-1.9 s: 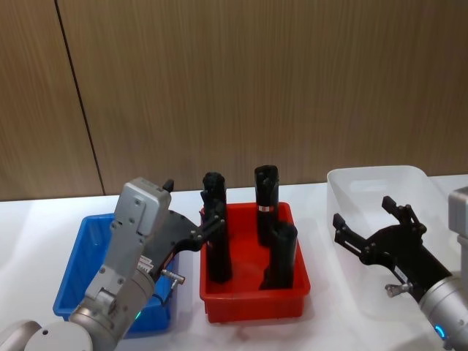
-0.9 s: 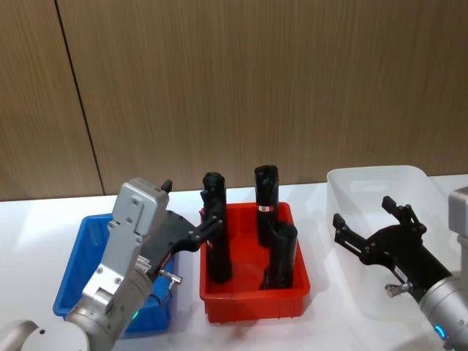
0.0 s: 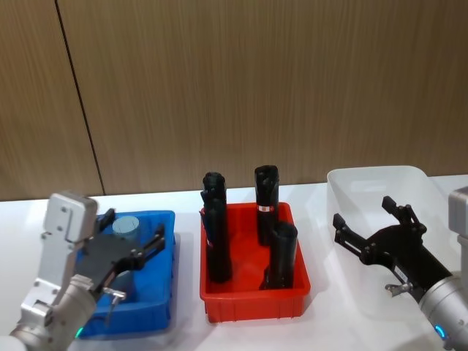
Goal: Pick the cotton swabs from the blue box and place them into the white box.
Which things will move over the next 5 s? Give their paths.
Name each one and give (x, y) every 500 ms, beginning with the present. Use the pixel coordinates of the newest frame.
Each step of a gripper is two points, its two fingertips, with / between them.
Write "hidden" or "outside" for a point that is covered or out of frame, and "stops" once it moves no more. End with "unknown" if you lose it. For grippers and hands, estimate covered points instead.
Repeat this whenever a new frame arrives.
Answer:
cotton swab jar with blue lid: (120, 279) (120, 279) (120, 279) (120, 279) (120, 279) (120, 279) (122, 279) (120, 272) (128, 248) (152, 230) (184, 227)
robot's left gripper: (109, 218)/(156, 232) (82, 244)/(129, 252) (78, 258)/(122, 265) (82, 262)/(125, 269) (93, 266)/(133, 274) (101, 270)/(140, 277) (108, 271)/(137, 277) (106, 263)/(132, 269) (112, 237)/(139, 246) (138, 215)/(164, 229) (171, 208)/(194, 227)

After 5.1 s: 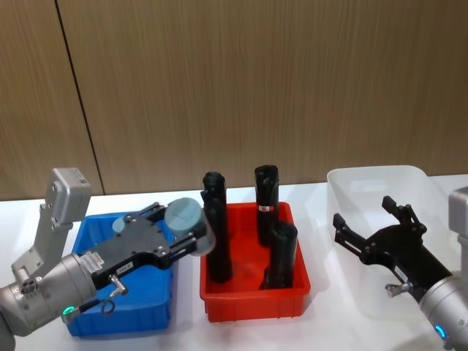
cotton swab jar with blue lid: (190, 227) (219, 239) (231, 251) (234, 255) stops
robot's left gripper: (179, 208)/(200, 228) (212, 219)/(228, 243) (227, 228)/(239, 255) (228, 231)/(239, 258) stops
robot's right gripper: (336, 216)/(383, 199) (336, 216)/(383, 199) (336, 216)/(383, 199) (334, 217)/(381, 200) (317, 237)/(359, 212) (303, 269)/(337, 234) (291, 289)/(319, 249) (281, 287)/(308, 247) (264, 290)/(290, 247) (247, 287)/(273, 243) (232, 291)/(256, 246)

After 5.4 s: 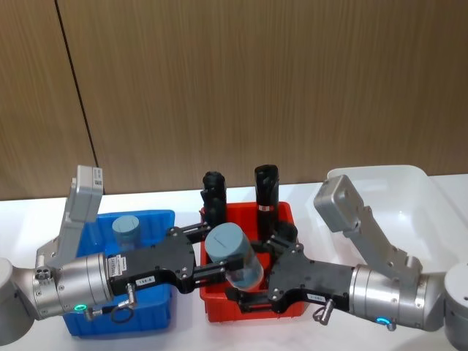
cotton swab jar with blue lid: (234, 256) (234, 256) (236, 252) (251, 243) (276, 232) (329, 207) (378, 194) (393, 209) (397, 243) (398, 250) (398, 250)
robot's left gripper: (228, 232)/(239, 259) (228, 232)/(239, 259) (226, 229)/(241, 263) (224, 226)/(241, 267) (224, 226)/(241, 267) (224, 226)/(241, 267) (224, 226)/(241, 267) (224, 226)/(241, 267) (224, 226)/(241, 267) (224, 223)/(246, 262) (220, 218)/(249, 253)
robot's right gripper: (225, 290)/(249, 244) (224, 280)/(244, 243) (226, 275)/(243, 245) (230, 274)/(246, 246) (262, 256)/(280, 231) (317, 227)/(337, 207) (365, 208)/(389, 195) (383, 215)/(407, 205) (380, 220)/(416, 206) (368, 221)/(405, 206) (351, 222)/(391, 205)

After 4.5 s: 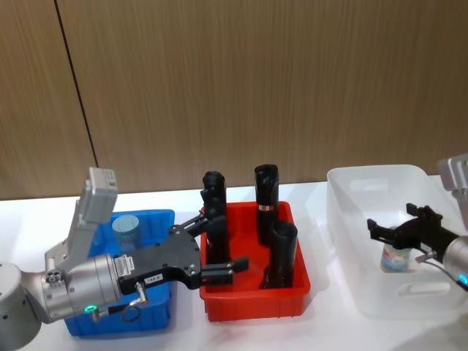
robot's left gripper: (224, 223)/(246, 262) (220, 218)/(249, 253) (213, 211)/(247, 243) (202, 203)/(241, 232) (188, 196)/(231, 221) (172, 188)/(219, 210) (169, 187)/(216, 208) stops
robot's right gripper: (368, 221)/(405, 206) (351, 222)/(391, 205) (339, 219)/(383, 202) (336, 216)/(383, 199) (336, 216)/(383, 199) (336, 216)/(383, 199) (336, 216)/(383, 199) (327, 224)/(372, 205) (312, 239)/(351, 216) (299, 246)/(334, 221) (288, 250)/(322, 226)

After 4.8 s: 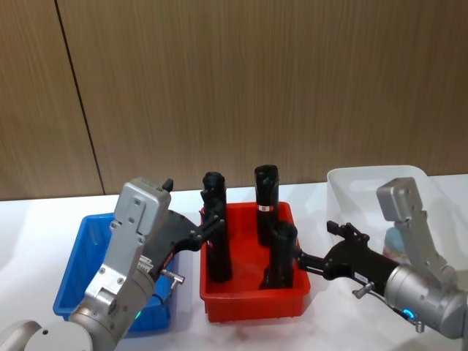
black garbage bag roll: (281, 259) (281, 259) (281, 259) (281, 259) (278, 259) (287, 225) (307, 200) (342, 188) (377, 175) (382, 193) (374, 217)
robot's right gripper: (292, 248)/(326, 224) (281, 252)/(314, 229) (268, 253)/(300, 230) (265, 246)/(287, 231) (266, 239)/(279, 230) (271, 207)/(283, 200) (308, 163)/(321, 156) (364, 135)/(378, 129) (385, 139)/(400, 134) (376, 156)/(390, 151) (363, 163)/(393, 153)

